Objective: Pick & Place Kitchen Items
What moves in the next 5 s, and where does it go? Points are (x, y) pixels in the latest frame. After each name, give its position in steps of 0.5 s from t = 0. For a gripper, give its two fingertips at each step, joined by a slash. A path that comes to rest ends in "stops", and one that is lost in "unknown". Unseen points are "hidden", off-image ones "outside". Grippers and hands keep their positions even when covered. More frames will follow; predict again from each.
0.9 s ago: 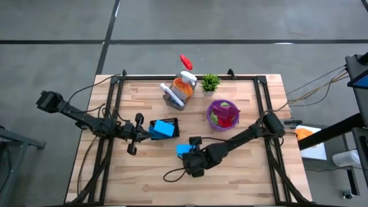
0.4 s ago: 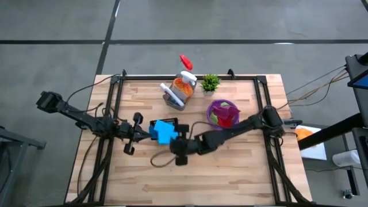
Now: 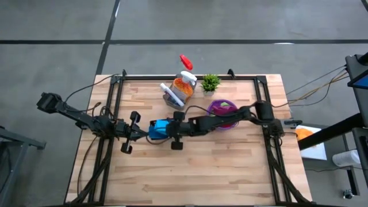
robot's right gripper: (169, 130)/(169, 130) (167, 132)/(167, 132) (166, 138)/(167, 128) (156, 154)/(154, 141) (163, 174)/(158, 159) (199, 152)/(196, 138) (228, 146)/(224, 132) (232, 146)/(228, 133) (236, 149)/(230, 137) (243, 150)/(236, 137) (240, 147)/(235, 135)

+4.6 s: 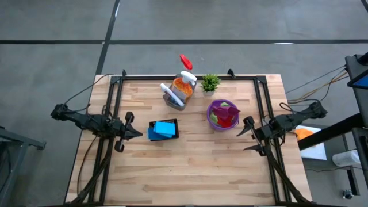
robot's left gripper: (143, 135)/(143, 135) (143, 131)/(143, 131) (144, 124)/(144, 124) stops
robot's right gripper: (243, 149)/(237, 137) (240, 146)/(234, 134) (233, 131)/(231, 119) stops

